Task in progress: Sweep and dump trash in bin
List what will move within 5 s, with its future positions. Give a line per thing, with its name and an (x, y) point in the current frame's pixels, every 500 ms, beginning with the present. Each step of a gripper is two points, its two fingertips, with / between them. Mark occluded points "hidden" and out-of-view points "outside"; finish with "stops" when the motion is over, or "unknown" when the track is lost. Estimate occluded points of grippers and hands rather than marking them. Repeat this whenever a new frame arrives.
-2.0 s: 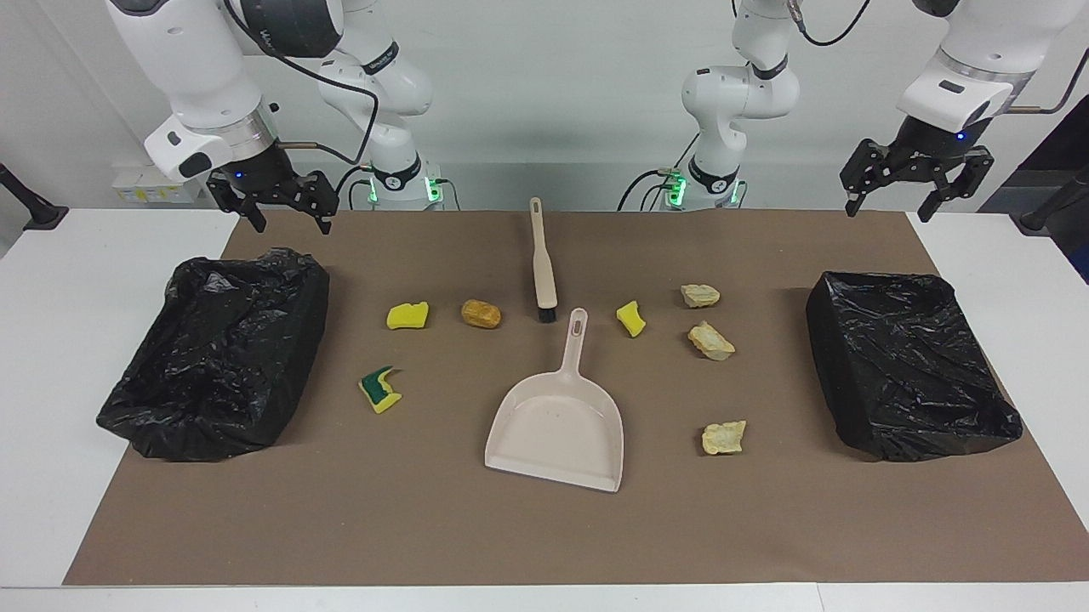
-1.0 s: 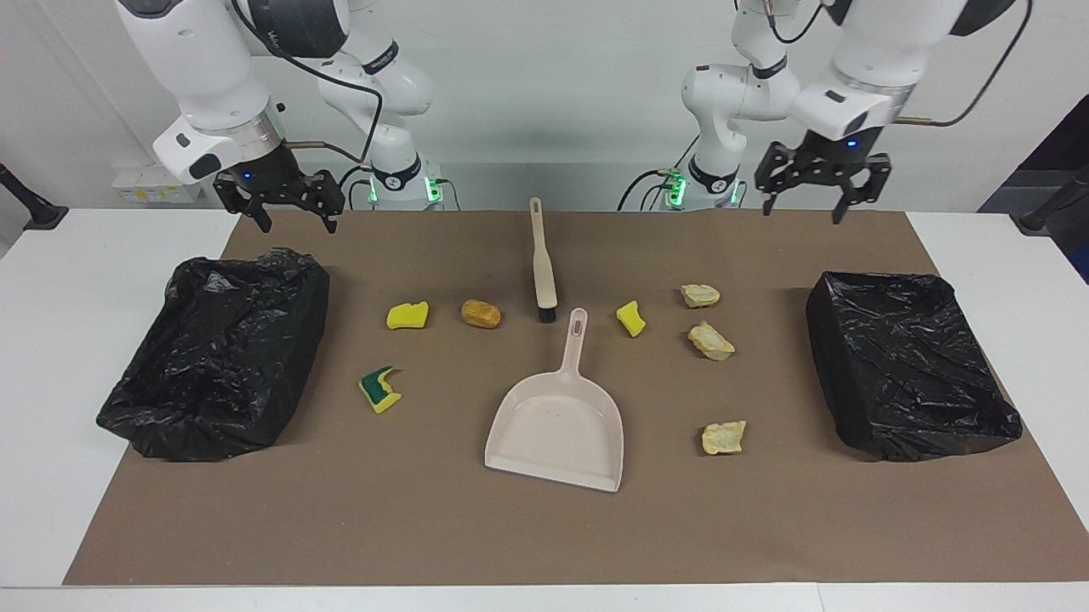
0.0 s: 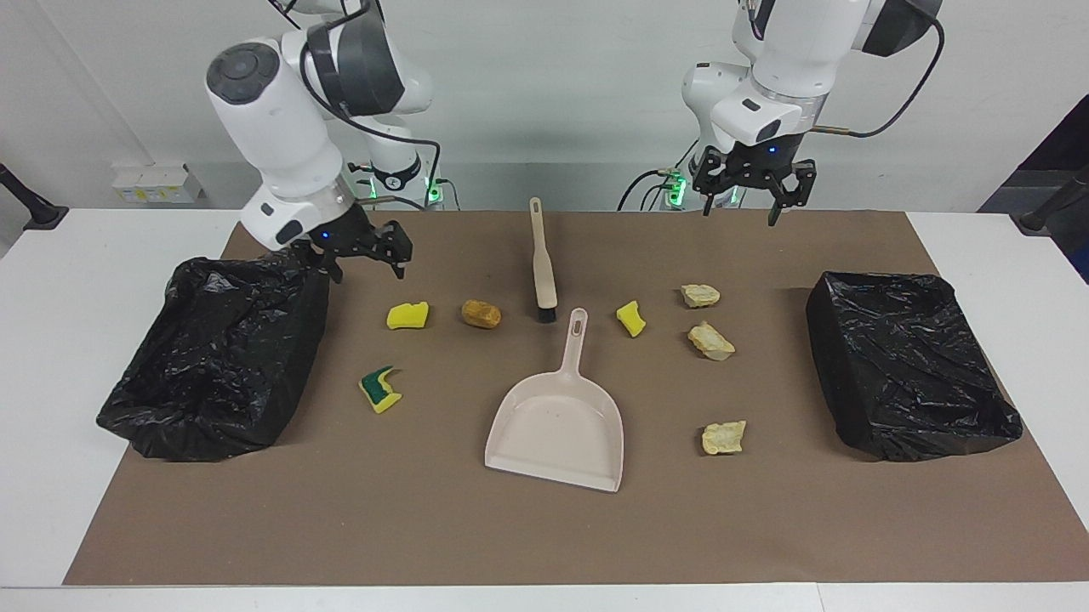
beige dustpan: (556, 422) (556, 422) (556, 422) (556, 422) (556, 421) (554, 419) (534, 424) (516, 424) (510, 411) (535, 351) (553, 344)
beige hand brush: (543, 265) (543, 265) (543, 265) hidden hidden hidden hidden (605, 271) (685, 264) (730, 265) (723, 272)
robot's left gripper: (710, 212)/(770, 221) (635, 213)/(689, 220) (574, 209)/(620, 217) (522, 223)/(563, 230) (522, 226)/(556, 231) (532, 238)/(551, 240) (548, 250)/(559, 251) (597, 236)/(609, 236) (665, 225)/(678, 221) (703, 230)/(714, 224) (692, 243)/(702, 237)
robot's right gripper: (341, 278)/(398, 274) (432, 314)/(485, 311) (492, 319)/(541, 322) (538, 342)/(585, 348) (552, 349)/(582, 353) (555, 351)/(576, 354) (542, 350)/(558, 352) (472, 352)/(491, 351) (452, 349)/(469, 342) (467, 315)/(476, 302) (490, 333)/(495, 320)

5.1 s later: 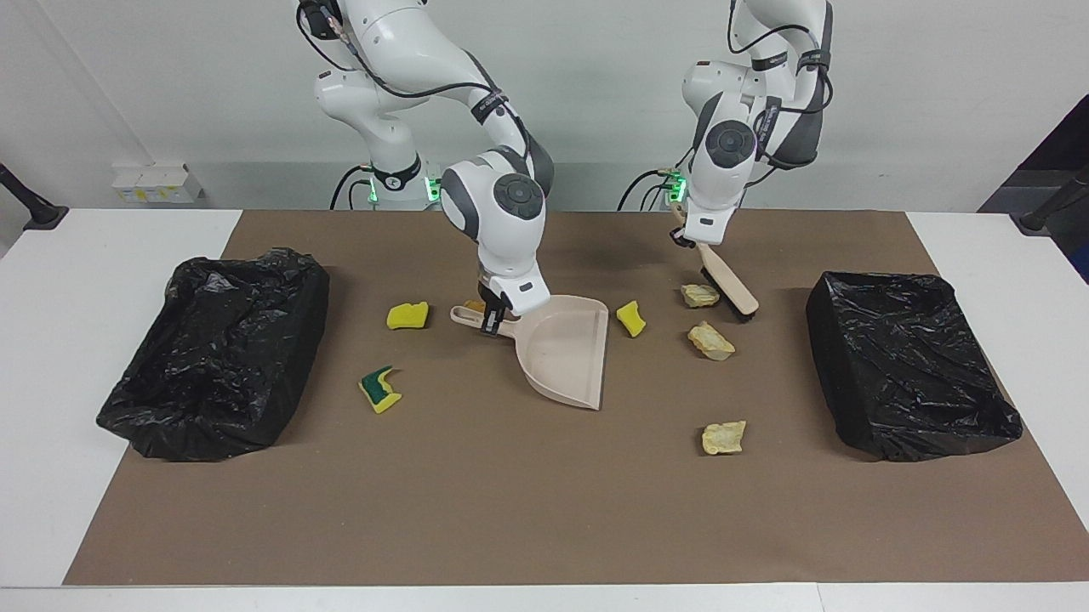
beige hand brush: (720, 274) (681, 289) (634, 301) (599, 305) (631, 320) (711, 339) (712, 332) (629, 310) (625, 311) (731, 365) (765, 391)
small yellow sponge piece with green back: (630, 318) (624, 320) (594, 322) (553, 324) (546, 325) (546, 325) (546, 325) (544, 323) (539, 318) (536, 313) (530, 305)
pale rounded pastry piece: (699, 296) (664, 303) (615, 319) (577, 331) (571, 342) (572, 342) (572, 342) (565, 340) (548, 337) (544, 332) (539, 323)
oblong striped pastry piece: (711, 342) (701, 351) (688, 360) (686, 359) (686, 359) (686, 359) (671, 359) (602, 357) (570, 354) (566, 349) (561, 340)
robot's left gripper: (689, 246)/(699, 240) (659, 264)/(669, 260) (614, 277)/(625, 274) (567, 269)/(578, 269) (607, 278)/(619, 278) (714, 304)/(727, 303) (700, 298)/(712, 298) (608, 267)/(620, 270) (618, 270)/(630, 272) (730, 326)/(744, 327) (760, 352)/(774, 355)

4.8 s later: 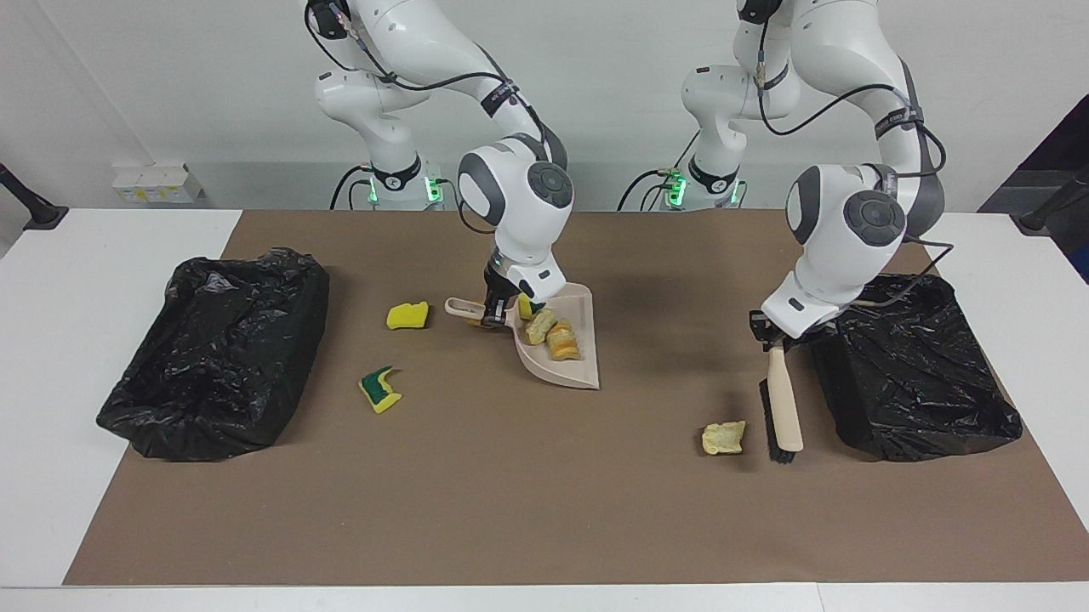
beige dustpan: (548, 332) (546, 328) (544, 326) (538, 331) (541, 336) (542, 345) (515, 338) (416, 332) (312, 321) (231, 305) (167, 295)
beige hand brush: (779, 396) (743, 383) (673, 349) (609, 315) (620, 314) (662, 322) (665, 313) (584, 259) (569, 244) stops
small yellow sponge piece with green back: (531, 306) (529, 303) (528, 301) (524, 304) (529, 307) (530, 313) (503, 302) (409, 292) (310, 278) (234, 262) (184, 253)
pale rounded pastry piece: (539, 325) (537, 322) (536, 320) (528, 320) (531, 324) (530, 336) (500, 329) (402, 320) (299, 308) (219, 291) (167, 280)
oblong striped pastry piece: (561, 342) (559, 339) (558, 337) (544, 340) (544, 345) (544, 355) (518, 349) (418, 344) (313, 333) (233, 318) (176, 312)
pale squarish pastry piece: (723, 437) (702, 423) (638, 384) (575, 350) (575, 355) (576, 364) (552, 355) (452, 350) (345, 340) (266, 327) (211, 325)
robot's left gripper: (766, 348)/(780, 349) (748, 350)/(762, 353) (682, 314)/(694, 319) (614, 276)/(625, 280) (609, 272)/(621, 274) (661, 291)/(673, 290) (649, 275)/(660, 274) (564, 225)/(575, 224) (553, 215)/(564, 214) (555, 220)/(565, 219) (555, 238)/(589, 238)
robot's right gripper: (486, 325)/(488, 312) (484, 320)/(485, 307) (484, 318)/(486, 305) (476, 320)/(479, 307) (478, 324)/(481, 311) (481, 338)/(485, 325) (440, 333)/(444, 318) (334, 325)/(341, 310) (223, 314)/(232, 298) (135, 291)/(145, 275) (48, 263)/(60, 247)

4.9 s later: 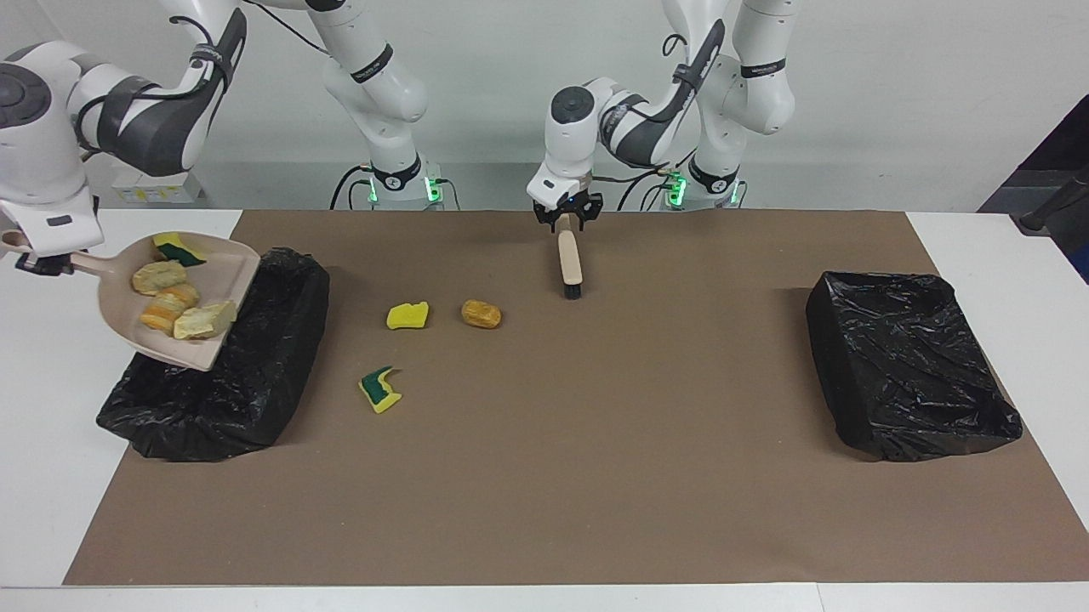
beige dustpan: (170, 294) (158, 297) (148, 294) (141, 273) (155, 262) (256, 281) (342, 310) (415, 348) (478, 376) (534, 403) (561, 423)
small yellow sponge piece with green back: (177, 250) (204, 264) (228, 277) (240, 289) (250, 299) stops
pale rounded pastry piece: (158, 277) (191, 289) (224, 296) (255, 289) (279, 284) stops
oblong striped pastry piece: (168, 308) (199, 323) (219, 340) (212, 358) (206, 372) stops
pale squarish pastry piece: (204, 320) (232, 340) (254, 355) stops
robot's left gripper: (552, 229)/(576, 228) (600, 261)/(648, 265) (755, 220)/(816, 225) (832, 190)/(896, 195) (841, 188)/(904, 193) (844, 180)/(908, 185) stops
robot's right gripper: (68, 270)/(80, 254) (41, 257)/(54, 241) (53, 254)/(63, 238) (44, 230)/(53, 215) (53, 213)/(64, 198) (160, 253)/(170, 240) (268, 275)/(280, 263) (370, 294)/(387, 287) (461, 309)/(478, 309) (547, 333)/(564, 335) (565, 361)/(585, 363)

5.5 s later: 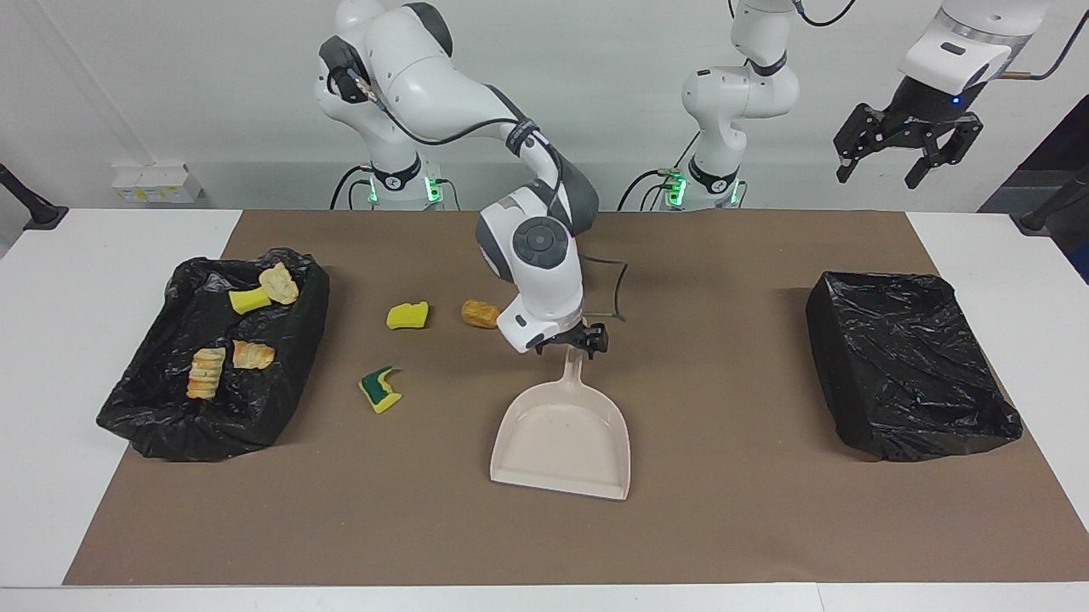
beige dustpan: (563, 430) (563, 430) (563, 430) (563, 430) (563, 430) (563, 430) (563, 430) (561, 430) (570, 430) (591, 423) (599, 407)
beige hand brush: hidden (568, 245) (568, 245) (568, 245) (568, 245) (568, 245) (567, 245) (567, 245) (567, 245) (564, 246) (543, 257)
robot's left gripper: (845, 178)/(908, 183) (845, 179)/(909, 184) (830, 212)/(896, 218) (702, 293)/(764, 305) (575, 342)/(627, 351) (549, 351)/(598, 359) (544, 359)/(592, 367) (560, 366)/(585, 370) (575, 365)/(591, 369) (629, 358)/(643, 367) (660, 361)/(670, 374)
robot's right gripper: (543, 350)/(590, 354) (552, 286)/(597, 288) (548, 230)/(589, 233) (548, 217)/(581, 219) (553, 214)/(579, 216) (554, 210)/(572, 211) (551, 210)/(570, 211) stops

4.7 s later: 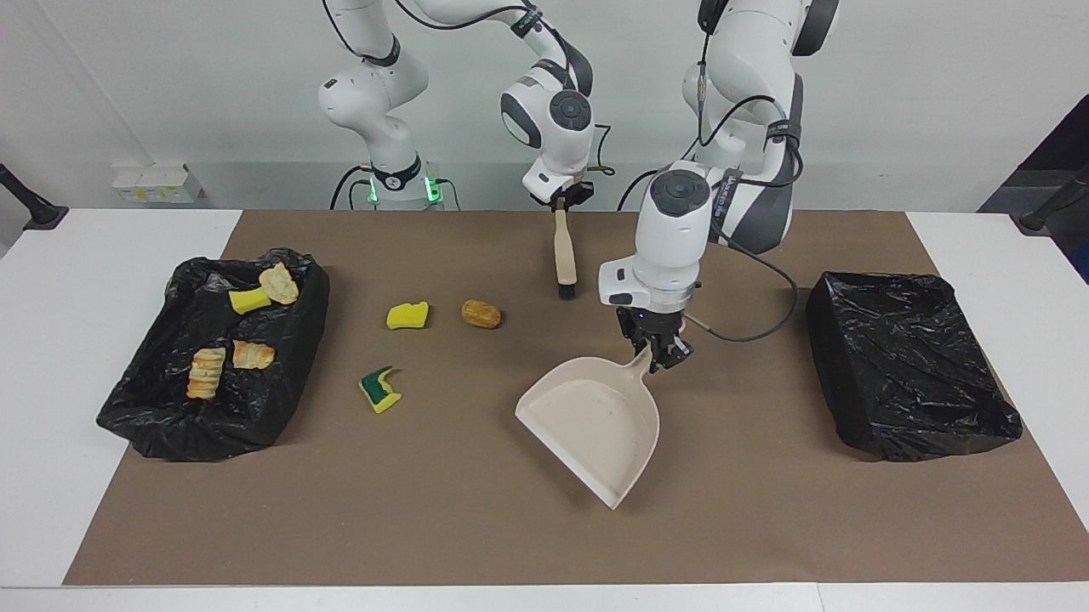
beige dustpan: (599, 420) (599, 402) (591, 382) (595, 366) (594, 359) stops
beige hand brush: (563, 247) (535, 262) (449, 290) (396, 284) (398, 273) (445, 281) (489, 293) (520, 307) (512, 324) (414, 346) (373, 359)
yellow sponge piece: (407, 315) (407, 315) (407, 315) (407, 315) (408, 315) (455, 313) (501, 314) (545, 335) (577, 352) stops
brown bread nugget: (482, 313) (482, 313) (482, 313) (482, 313) (482, 313) (492, 311) (527, 313) (581, 335) (621, 352) stops
robot's left gripper: (640, 359)/(653, 369) (660, 360)/(669, 373) (651, 348)/(657, 361) (655, 335)/(661, 348) (654, 330)/(659, 342) stops
robot's right gripper: (555, 210)/(566, 210) (539, 217)/(551, 218) (459, 238)/(472, 241) (412, 235)/(423, 240) (407, 227)/(418, 230) (463, 240)/(473, 244) (506, 250)/(517, 253) (566, 264)/(578, 266) (523, 278)/(535, 281) (415, 294)/(428, 298) (360, 307)/(373, 310)

